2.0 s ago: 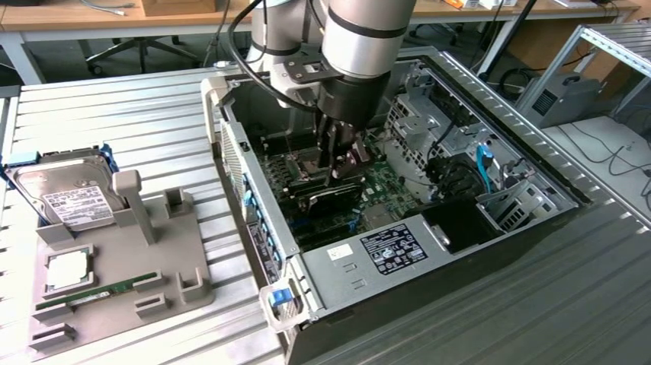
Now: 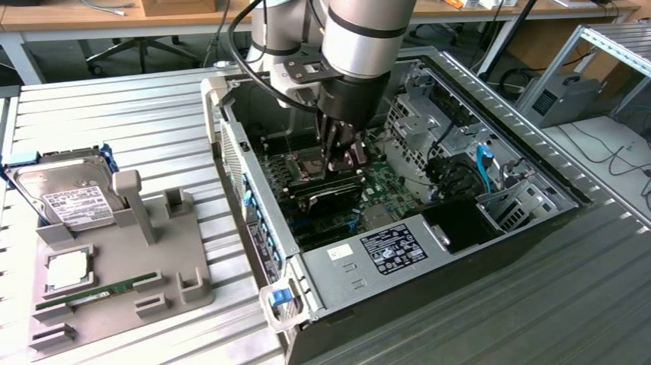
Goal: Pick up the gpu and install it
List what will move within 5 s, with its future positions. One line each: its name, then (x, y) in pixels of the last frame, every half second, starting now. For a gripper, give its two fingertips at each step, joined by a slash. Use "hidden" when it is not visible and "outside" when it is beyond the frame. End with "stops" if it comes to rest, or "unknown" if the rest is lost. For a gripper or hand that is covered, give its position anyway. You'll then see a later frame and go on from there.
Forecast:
gripper: (329, 173)/(329, 174) (329, 173)/(329, 173) (327, 171)/(327, 171) (324, 176)/(324, 176) (322, 182)/(322, 183) (321, 185)/(321, 185) (319, 186)/(319, 186) (318, 188)/(318, 189) stops

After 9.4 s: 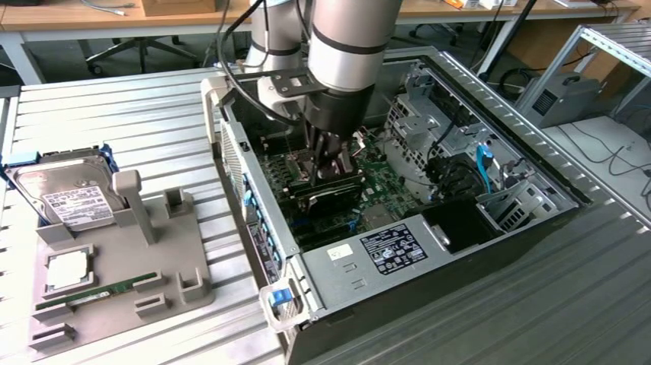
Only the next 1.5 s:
gripper: (319, 179)/(319, 180) (320, 174)/(320, 174) (321, 174)/(321, 174) (334, 170)/(334, 171)

